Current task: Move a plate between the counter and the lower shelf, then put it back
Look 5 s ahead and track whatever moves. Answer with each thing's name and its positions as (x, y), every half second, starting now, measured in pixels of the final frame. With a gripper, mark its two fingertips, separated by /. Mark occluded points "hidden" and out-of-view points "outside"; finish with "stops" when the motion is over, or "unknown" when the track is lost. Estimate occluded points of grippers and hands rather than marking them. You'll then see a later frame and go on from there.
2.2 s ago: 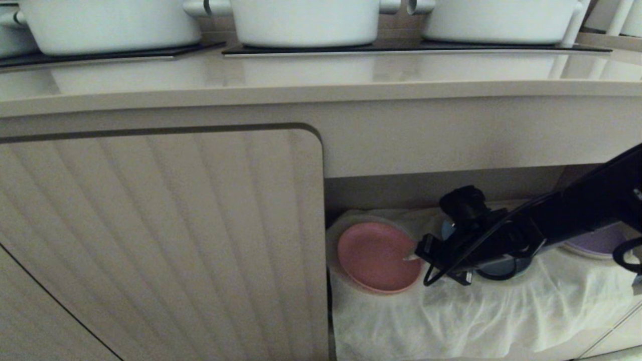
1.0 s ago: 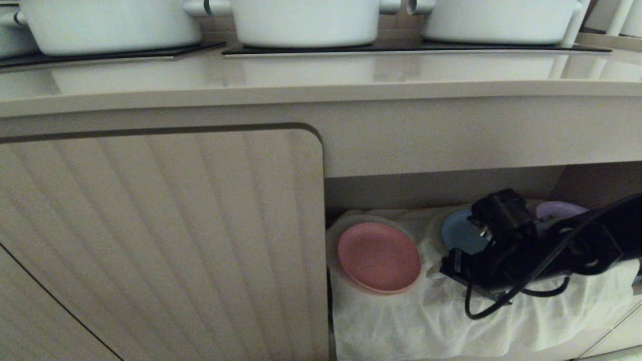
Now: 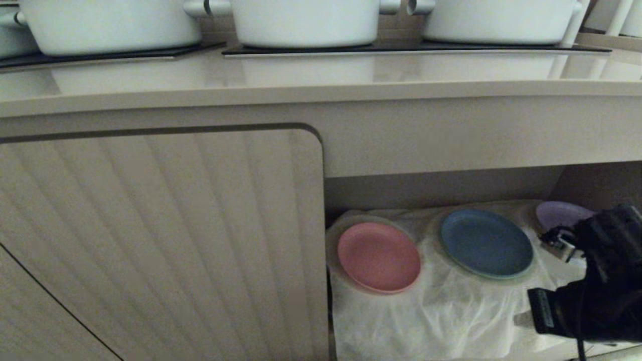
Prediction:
robot's right gripper: (517, 324)/(519, 325) (579, 307)/(581, 307) (622, 345)/(625, 345) outside outside outside outside stops

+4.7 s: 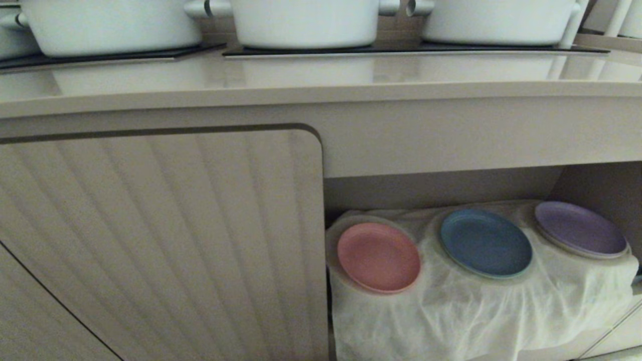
robot's right gripper: outside outside outside outside outside outside outside outside (530, 353)/(531, 352) (505, 330)/(506, 329) (473, 301)/(474, 300)

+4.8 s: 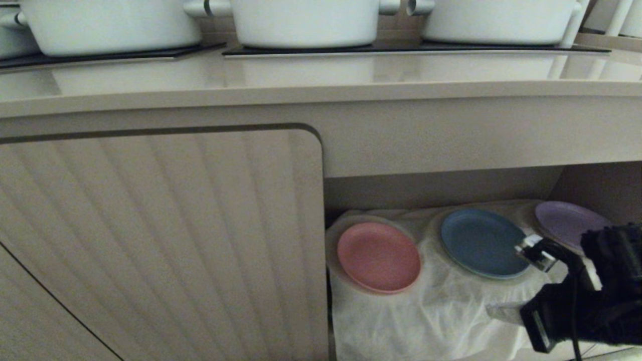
robot's right gripper: (488, 314)/(489, 314) (454, 289)/(456, 289) (436, 278)/(437, 278) (426, 266)/(427, 266) (420, 268)/(432, 265) (412, 262)/(437, 255) (399, 265)/(430, 257) (395, 268)/(427, 260) (393, 261)/(427, 257) (389, 262)/(424, 259) (390, 264)/(422, 261)

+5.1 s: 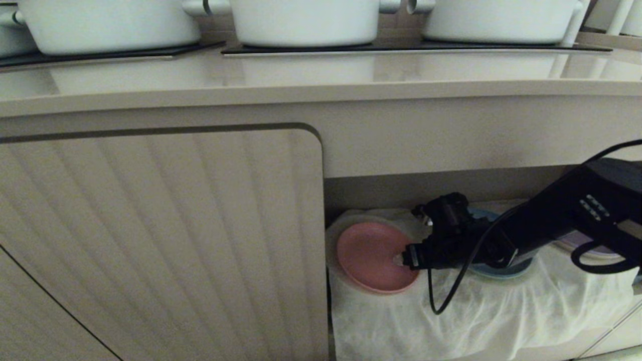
pink plate: (378, 257) (379, 257) (379, 257) (374, 258) (369, 262) (372, 266) (378, 273) (387, 283) (398, 296) (412, 313) (431, 330)
robot's right gripper: (392, 264)/(421, 261) (402, 264)/(414, 263) (403, 265)/(413, 264) (402, 257)/(405, 257) (405, 256)/(407, 256) (409, 260)/(410, 260) (416, 265)/(417, 265) (425, 269)/(427, 269) (438, 277)/(440, 277) (453, 294)/(455, 294) (472, 312)/(474, 312)

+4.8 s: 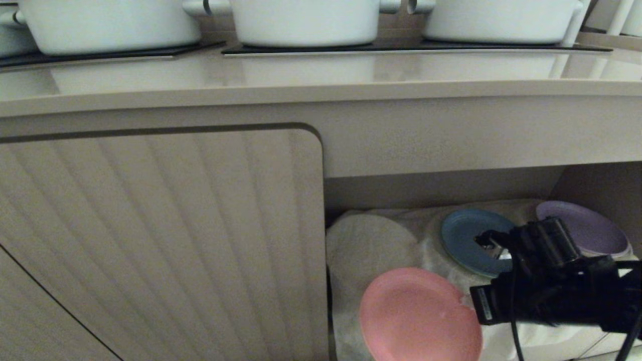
pink plate: (420, 323) (446, 340) (472, 357) (486, 360) (492, 360) stops
robot's right gripper: (464, 303)/(465, 303) (489, 326)/(491, 326) outside outside outside outside outside outside stops

